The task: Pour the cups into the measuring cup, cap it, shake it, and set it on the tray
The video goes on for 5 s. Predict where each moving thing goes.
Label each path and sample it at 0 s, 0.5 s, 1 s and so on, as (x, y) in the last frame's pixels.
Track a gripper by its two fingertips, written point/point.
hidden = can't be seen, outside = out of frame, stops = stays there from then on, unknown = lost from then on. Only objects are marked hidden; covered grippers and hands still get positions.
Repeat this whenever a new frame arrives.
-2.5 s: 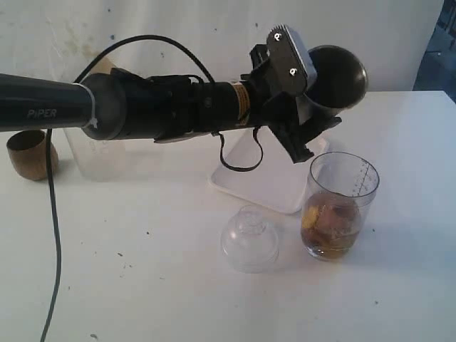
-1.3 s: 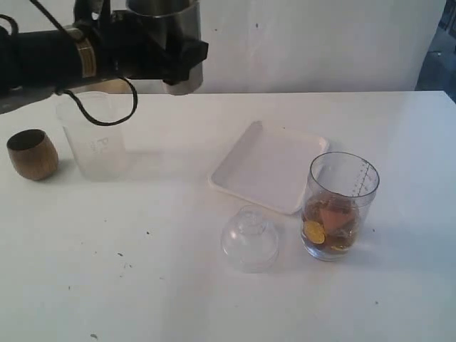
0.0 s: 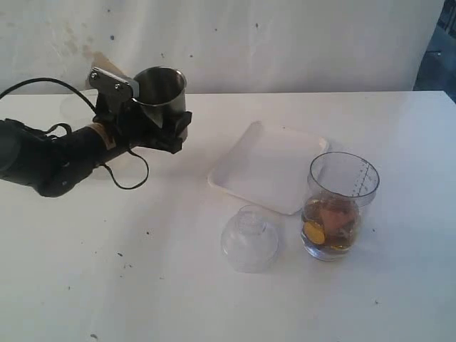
stainless steel cup: (164, 105) (162, 101) (198, 112) (195, 116) (183, 123) (178, 130) (179, 135) stops
robot's left gripper: (160, 101)/(192, 116) (157, 96)/(189, 112) (196, 106)/(227, 124) (191, 111)/(222, 126) (173, 116)/(204, 128) (173, 128)/(203, 139) (171, 128)/(207, 141) (168, 121)/(210, 134) (168, 113)/(211, 125) (166, 77)/(212, 90) (119, 34)/(175, 52)

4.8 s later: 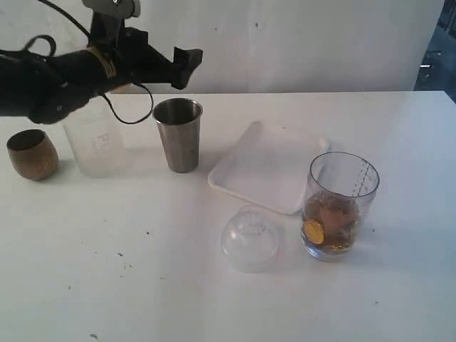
translucent plastic cup: (93, 133) (93, 133) (93, 133) (93, 133) (93, 136) (108, 149) (135, 182) (140, 189) stops
robot's left gripper: (150, 38)/(202, 55) (77, 51)/(138, 68) (96, 105)/(150, 123) (99, 112)/(135, 127) (116, 130)/(120, 132) (129, 123)/(133, 125) (169, 182)/(173, 184) (161, 182)/(167, 187) (144, 138)/(191, 175) (202, 144)/(247, 198) (241, 197)/(278, 257)

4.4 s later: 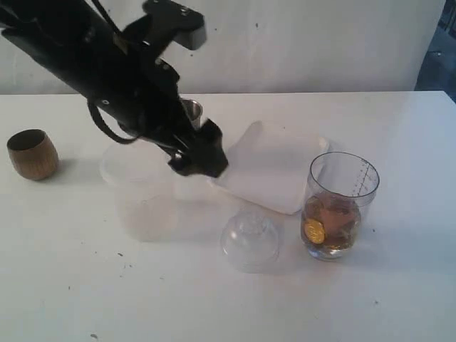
clear dome lid: (250, 240) (250, 240) (250, 240) (261, 215) (279, 172) (298, 130) (339, 160) (342, 165) (347, 165) (351, 162) (351, 162)
robot's left gripper: (176, 128)/(224, 172) (239, 192)/(279, 253) (243, 198)/(274, 258) (236, 208)/(266, 247) (237, 199)/(256, 222) (278, 102)/(302, 125) (321, 130)/(345, 154) (327, 136)/(350, 159) (331, 135)/(354, 158) (336, 132)/(359, 155) (336, 132)/(359, 155)

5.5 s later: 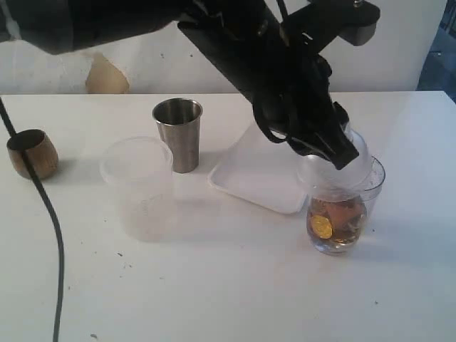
clear dome lid: (335, 162) (292, 211) (264, 263) (270, 261) stops
robot's left gripper: (318, 131)/(341, 156) (255, 201)/(275, 226) (243, 219)/(274, 255) (236, 181)/(238, 183) outside/(0, 65) outside outside outside outside stops

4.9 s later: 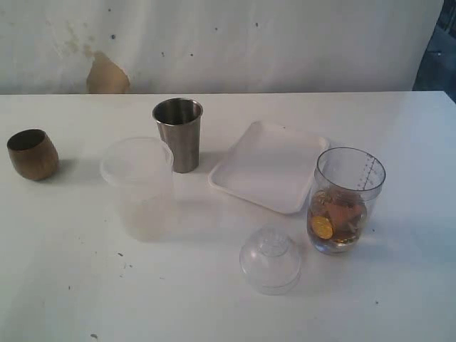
clear dome lid: (270, 261) (270, 261) (270, 261) (270, 261) (270, 261) (270, 261) (270, 261) (270, 261) (268, 251) (269, 190) (348, 146)
robot's right gripper: outside outside outside outside (265, 240)/(296, 208) (264, 251)/(293, 219) (255, 255)/(285, 225) (255, 264)/(284, 234) (259, 259)/(280, 237) (262, 195)/(288, 172) (347, 137)/(381, 114)

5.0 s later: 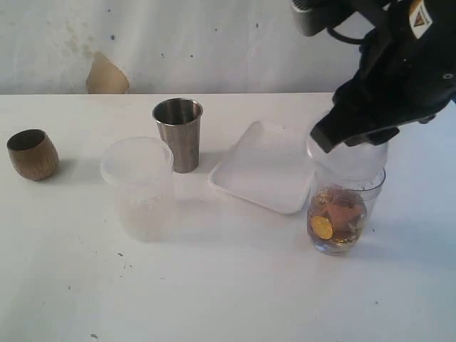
clear dome lid: (348, 145) (354, 155) (353, 160) stops
robot's right gripper: (342, 138)/(375, 115) (356, 149)/(389, 132) (346, 152)/(376, 135) (339, 146)/(368, 130) (341, 126)/(374, 110) (369, 114)/(369, 114) (377, 125)/(377, 125) (354, 121)/(354, 121) (361, 135)/(361, 135) (354, 144)/(354, 144) (353, 149)/(354, 149)

